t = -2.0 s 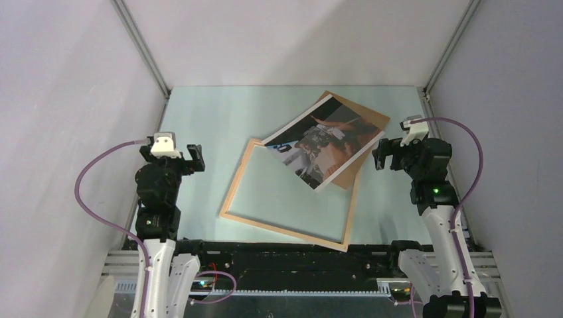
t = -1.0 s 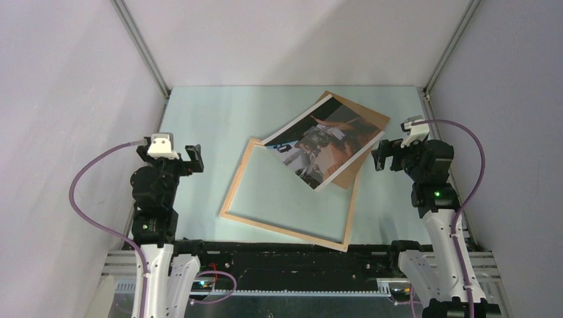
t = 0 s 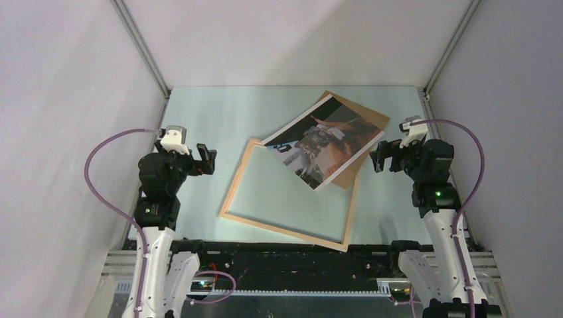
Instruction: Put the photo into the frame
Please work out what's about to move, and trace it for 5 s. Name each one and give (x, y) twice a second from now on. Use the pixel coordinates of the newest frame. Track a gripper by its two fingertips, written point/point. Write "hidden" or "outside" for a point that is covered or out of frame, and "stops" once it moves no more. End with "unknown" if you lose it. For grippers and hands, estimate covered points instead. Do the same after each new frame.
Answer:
wooden picture frame: (295, 192) (295, 192) (295, 192) (295, 192) (294, 192) (292, 189) (288, 183) (280, 181) (273, 181) (267, 176) (261, 171)
robot's left gripper: (188, 148)/(215, 150) (208, 160)/(232, 162) (218, 164)/(239, 168) (223, 173)/(241, 176) (231, 179)/(242, 181) (238, 171)/(238, 171) (235, 158)/(235, 158) (232, 152)/(232, 152) (227, 151)/(227, 151) (225, 142)/(226, 143) (219, 130)/(222, 135)
robot's right gripper: (371, 152)/(396, 145) (370, 153)/(395, 145) (369, 153)/(394, 146) (367, 154)/(392, 147) (366, 155)/(390, 148) (363, 157)/(386, 149) (333, 174)/(352, 158) (317, 193)/(327, 171) (319, 182)/(324, 168) (326, 174)/(326, 171) (341, 172)/(341, 171)

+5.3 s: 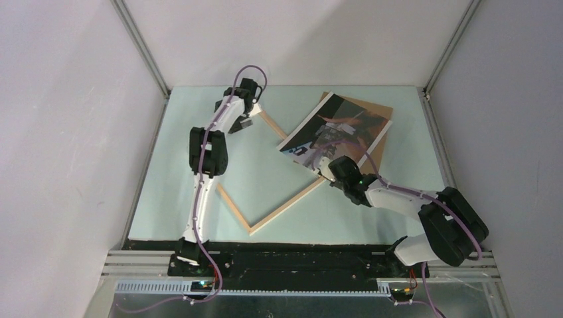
wooden picture frame: (257, 168) (257, 168) (257, 168) (257, 168) (259, 164) (249, 161) (241, 160) (232, 162) (228, 163) (231, 163) (233, 163)
robot's left gripper: (216, 113)/(225, 131) (209, 123)/(226, 141) (200, 160)/(223, 164) (201, 176)/(221, 176) (208, 171)/(217, 171) (203, 153)/(210, 155) (204, 136)/(208, 139) (198, 137)/(202, 139) (193, 144)/(197, 144) (198, 143)/(208, 143) (205, 122)/(228, 121)
robot's right gripper: (355, 179)/(355, 178) (362, 180)/(362, 180) (355, 182)/(356, 181) (355, 183)/(356, 181) (354, 183)/(359, 176) (355, 184)/(362, 175) (353, 178)/(363, 168) (355, 173)/(367, 164) (354, 173)/(366, 165) (359, 171)/(377, 162) (385, 159)/(408, 161)

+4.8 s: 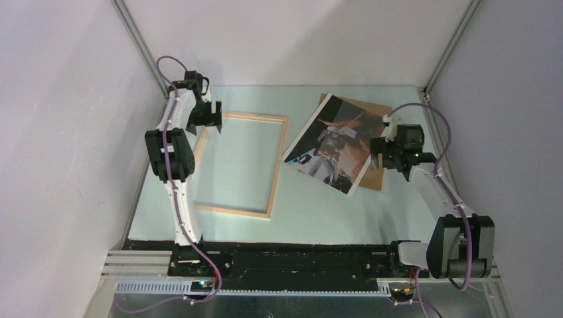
robot's left gripper: (198, 134)/(220, 132) (254, 116)/(276, 120) (312, 128)/(329, 136) (321, 140)/(338, 145) (321, 143)/(339, 147) (322, 145)/(340, 147) stops
robot's right gripper: (373, 161)/(396, 158) (398, 158)/(419, 167) (401, 161)/(418, 172) (395, 159)/(409, 171) (389, 156)/(402, 167) (390, 154)/(400, 165) (393, 153)/(399, 163) (395, 152)/(399, 159) stops

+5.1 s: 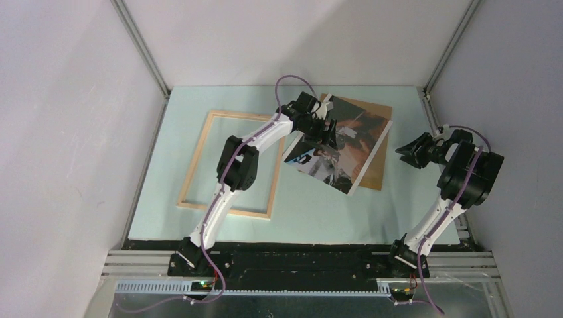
clear glazing sheet: (340, 142) (340, 142) (341, 143) (343, 144) (346, 145) (346, 143) (344, 139) (334, 127) (324, 116) stops
robot's left gripper: (322, 148)/(338, 150) (321, 150)/(338, 151) (319, 154)/(335, 155) (324, 163)/(340, 165) (326, 165)/(342, 168) (320, 165)/(336, 169) (298, 136)/(315, 138) (281, 131)/(295, 127) (282, 124)/(291, 120) (291, 115)/(295, 111) (293, 110)/(295, 107)
robot's right gripper: (396, 150)/(400, 157) (395, 149)/(398, 156) (391, 155)/(396, 165) (384, 159)/(386, 169) (387, 162)/(388, 164) (391, 155)/(391, 155) (383, 144)/(383, 144) (361, 132)/(361, 132) (350, 128)/(350, 128) (349, 132)/(349, 132) (351, 136)/(351, 136)

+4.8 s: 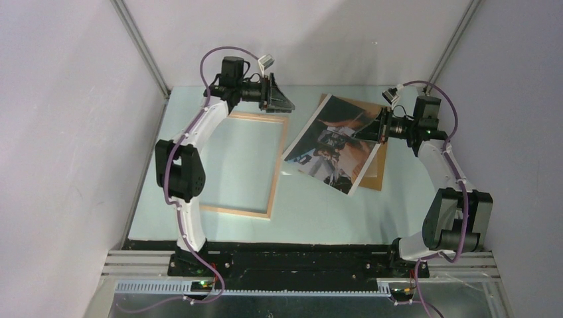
wooden picture frame: (233, 163) (233, 163) (233, 163) (233, 163) (233, 163) (233, 163) (233, 163) (233, 163) (233, 163) (242, 162) (259, 162)
printed photo: (339, 142) (339, 142) (339, 142) (339, 142) (339, 142) (339, 142) (339, 142) (339, 142) (339, 142) (342, 141) (349, 138)
clear glazing sheet: (324, 112) (324, 115) (318, 117) (281, 122) (244, 128) (217, 132) (206, 135) (203, 136) (202, 139) (214, 137) (235, 132)
robot's left gripper: (292, 110)/(295, 108) (295, 114)/(296, 113) (292, 115)/(292, 115) (260, 123)/(260, 123) (228, 129)/(228, 129) (198, 140)/(198, 140) (188, 142)/(188, 142) (187, 142)/(187, 142) (187, 142)/(187, 142) (199, 141)/(199, 141) (220, 132)/(220, 132)
robot's right gripper: (351, 136)/(351, 136) (349, 136)/(349, 136) (347, 137)/(350, 139) (345, 135)/(353, 138) (318, 137)/(334, 136) (293, 148)/(310, 143) (271, 164)/(287, 157) (268, 176)/(284, 169) (272, 177)/(283, 172) (287, 167)/(293, 165) (299, 167)/(305, 164)

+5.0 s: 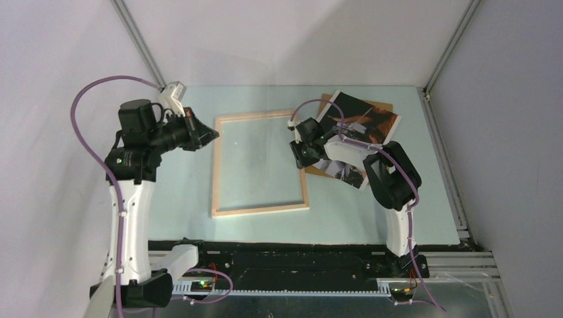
clear glazing sheet: (234, 132) (252, 128) (255, 126) (258, 135) (259, 149) (259, 156) (259, 159) stops
robot's left gripper: (218, 133)/(218, 133) (233, 128)/(233, 128) (235, 123)/(235, 123) (241, 132)/(241, 132) (246, 143)/(246, 143) (246, 148)/(246, 148) (243, 149)/(243, 149) (241, 153)/(241, 153) stops
robot's right gripper: (299, 166)/(305, 164) (297, 167)/(311, 161) (307, 162)/(322, 157) (324, 145)/(339, 142) (323, 147)/(338, 143) (322, 148)/(337, 144) (321, 149)/(336, 145) (321, 149)/(336, 145) (315, 157)/(329, 150) (310, 163)/(321, 153) (312, 156)/(317, 150)

